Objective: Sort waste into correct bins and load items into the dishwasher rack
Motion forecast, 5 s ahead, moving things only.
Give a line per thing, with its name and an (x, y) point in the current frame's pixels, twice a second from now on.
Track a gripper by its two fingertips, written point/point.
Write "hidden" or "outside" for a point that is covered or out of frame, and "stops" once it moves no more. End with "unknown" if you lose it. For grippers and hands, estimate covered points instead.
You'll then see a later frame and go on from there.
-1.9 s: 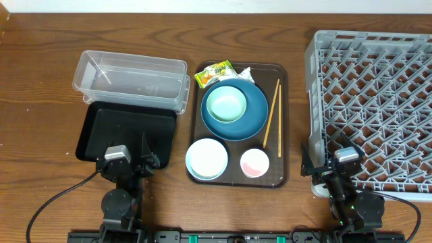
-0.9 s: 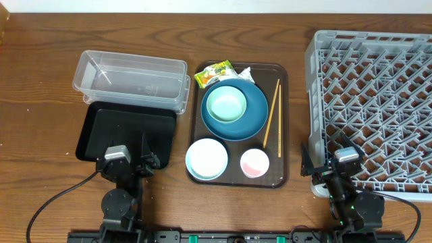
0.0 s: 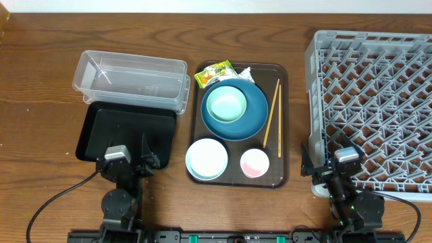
pink cup: (254, 163) (254, 163) (254, 163) (254, 163) (254, 163) (254, 163) (254, 163) (254, 163) (254, 163) (250, 163) (215, 112)
robot's left gripper: (114, 140)/(146, 135) (115, 140)/(147, 135) (155, 137)/(183, 149) (148, 121)/(180, 135) (144, 106)/(178, 111) (143, 112)/(176, 116) (166, 123)/(198, 130) (226, 154)/(247, 168) (239, 158)/(250, 164) (239, 158)/(240, 158) (198, 112)/(198, 112)
robot's right gripper: (302, 143)/(338, 134) (302, 143)/(339, 134) (295, 146)/(329, 133) (302, 152)/(336, 137) (309, 135)/(347, 121) (268, 147)/(297, 132) (271, 128)/(307, 127) (308, 115)/(344, 127) (308, 118)/(344, 130) (308, 120)/(345, 131) (271, 112)/(299, 103)

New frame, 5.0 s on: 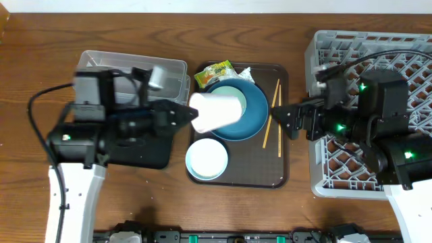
pink cup: (215, 112) (212, 115) (215, 120) (218, 123) (219, 123) (218, 122) (217, 122) (237, 119) (319, 111) (343, 133) (367, 156)
robot's left gripper: (198, 112)/(198, 112) (195, 116)/(195, 116) (200, 120)/(200, 120) (200, 120)/(200, 120) (200, 120)/(200, 120) (200, 119)/(200, 119) (200, 118)/(200, 118) (199, 115)/(200, 118) (172, 128)/(193, 122) (144, 134)/(173, 127) (143, 134)/(172, 127)
robot's right gripper: (271, 112)/(299, 103) (236, 143)/(244, 107) (218, 141)/(221, 114) (218, 144)/(222, 110) (218, 144)/(226, 107) (219, 141)/(222, 110) (220, 145)/(222, 116) (230, 131)/(233, 108) (332, 137)/(354, 140) (372, 158)/(395, 174) (378, 157)/(400, 174)

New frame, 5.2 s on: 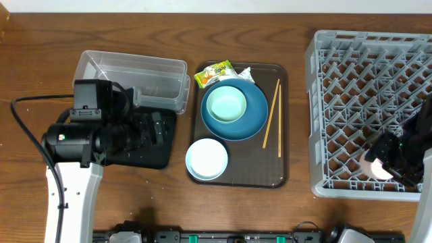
pink cup: (377, 165) (362, 169) (356, 175) stops
mint green bowl: (226, 104) (226, 104) (226, 104) (226, 104) (226, 104) (228, 106) (239, 102) (318, 90) (413, 84) hidden hidden
robot's right gripper: (368, 159)/(390, 175) (352, 159)/(384, 183) (337, 125)/(364, 135) (256, 134)/(281, 126) (233, 101)/(250, 100) (240, 110)/(247, 110) (253, 104)/(253, 104) (355, 95)/(355, 95) outside outside outside

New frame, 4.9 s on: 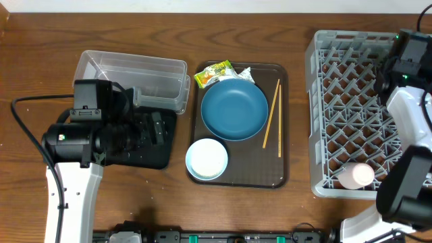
mint green bowl: hidden (427, 101) (414, 94) (410, 96) (406, 98) (406, 98) (406, 98) (406, 98) hidden hidden (406, 98)
dark blue plate: (234, 109) (234, 109) (234, 109) (234, 109) (234, 109) (234, 109) (234, 109) (259, 90) hidden hidden hidden
robot's right gripper: outside outside (405, 72)/(426, 66) (339, 38)/(368, 30) (246, 102)/(270, 93) (256, 109)/(273, 111) (259, 118)/(259, 118) (280, 95)/(280, 95) (416, 88)/(416, 88) outside outside

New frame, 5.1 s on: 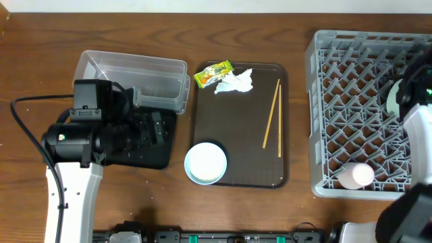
dark blue plate: hidden hidden hidden hidden (431, 71) (431, 79) (427, 91) (422, 100) (412, 101) stops
robot's right gripper: outside outside outside outside outside outside outside (399, 80)/outside (309, 79)/(342, 66) (247, 114)/(264, 110) (254, 128)/(263, 129)

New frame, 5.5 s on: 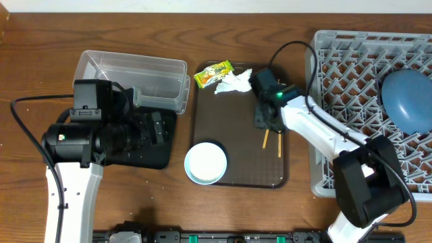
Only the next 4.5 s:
wooden chopstick: (271, 113) (270, 113) (280, 107) (321, 92) (323, 101) hidden (323, 101) stops
wooden chopstick: (279, 121) (279, 121) (279, 121) (279, 121) (279, 121) (279, 121) (278, 121) (276, 123) (292, 117) (319, 106)
robot's right gripper: (264, 121)/(275, 122) (267, 122)/(267, 122) (274, 110)/(274, 110) (328, 99)/(328, 99) (314, 106)/(328, 105) (269, 108)/(284, 106) (270, 120)/(280, 120) (276, 123)/(276, 123) (296, 99)/(296, 99) (324, 99)/(324, 99)

